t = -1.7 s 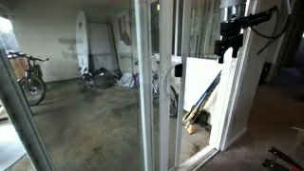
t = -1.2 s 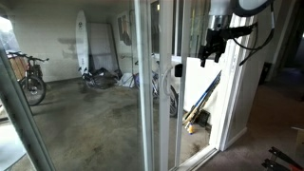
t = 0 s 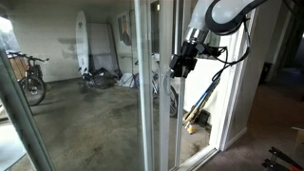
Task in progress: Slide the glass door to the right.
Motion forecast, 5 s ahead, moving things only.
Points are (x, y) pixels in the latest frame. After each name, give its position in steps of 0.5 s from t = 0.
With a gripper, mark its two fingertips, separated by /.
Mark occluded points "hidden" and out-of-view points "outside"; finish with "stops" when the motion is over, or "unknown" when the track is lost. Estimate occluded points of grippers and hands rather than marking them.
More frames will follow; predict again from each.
gripper: (184, 78)/(173, 78) (174, 73)/(162, 72) (174, 70)/(163, 68) (177, 69)/(166, 67) (179, 71)/(167, 68) (181, 71)/(169, 68) (187, 73)/(175, 66) (206, 73)/(195, 67) (203, 76)/(193, 71) (204, 68)/(196, 62) (200, 68)/(192, 63)

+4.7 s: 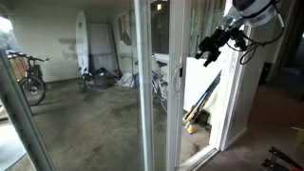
white-framed sliding glass door: (91, 85) (91, 85) (91, 85) (91, 85) (91, 85) (92, 85) (92, 85) (94, 85) (95, 84) (97, 84) (98, 84)
gripper: (204, 66)/(197, 60) (196, 69)/(187, 64) (187, 70)/(179, 64) (186, 71)/(177, 66) (186, 72)/(176, 67) (187, 72)/(177, 67) (190, 72)/(180, 66) (194, 71)/(184, 66) (198, 72)/(188, 65) (203, 72)/(193, 64) (206, 71)/(197, 63)

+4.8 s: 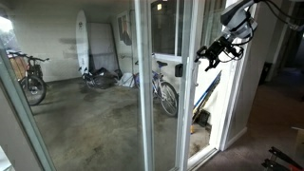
gripper: (205, 71)/(196, 63) (206, 71)/(197, 63) (204, 72)/(194, 64) (206, 71)/(196, 64) (210, 67)/(200, 60) (229, 73)/(218, 67) (225, 77)/(215, 71) (226, 74)/(216, 67) (224, 69)/(214, 62) (217, 67)/(208, 59) (213, 66)/(204, 58)

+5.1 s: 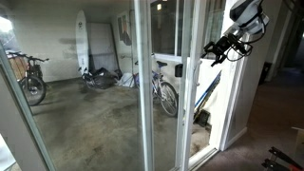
white-framed sliding glass door: (99, 84) (99, 84) (99, 84) (99, 84) (100, 83) (104, 82) (109, 81) (123, 80) (138, 79) (151, 78) (162, 78)
gripper: (211, 66)/(202, 59) (207, 68)/(198, 61) (205, 70)/(196, 62) (205, 72)/(196, 65) (207, 71)/(198, 64) (210, 71)/(200, 64) (213, 70)/(203, 63) (218, 70)/(208, 64) (223, 71)/(213, 65) (229, 70)/(219, 64) (234, 68)/(225, 61)

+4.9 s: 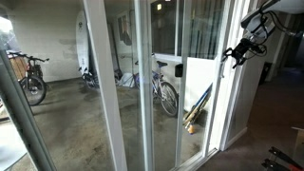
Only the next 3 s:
white-framed sliding glass door: (161, 78) (168, 78) (174, 77) (180, 77) stops
gripper: (233, 69)/(223, 62) (239, 66)/(230, 58) (243, 64)/(235, 57) (253, 72)/(245, 66) (252, 80)/(244, 76) (247, 87)/(240, 82) (247, 89)/(240, 84)

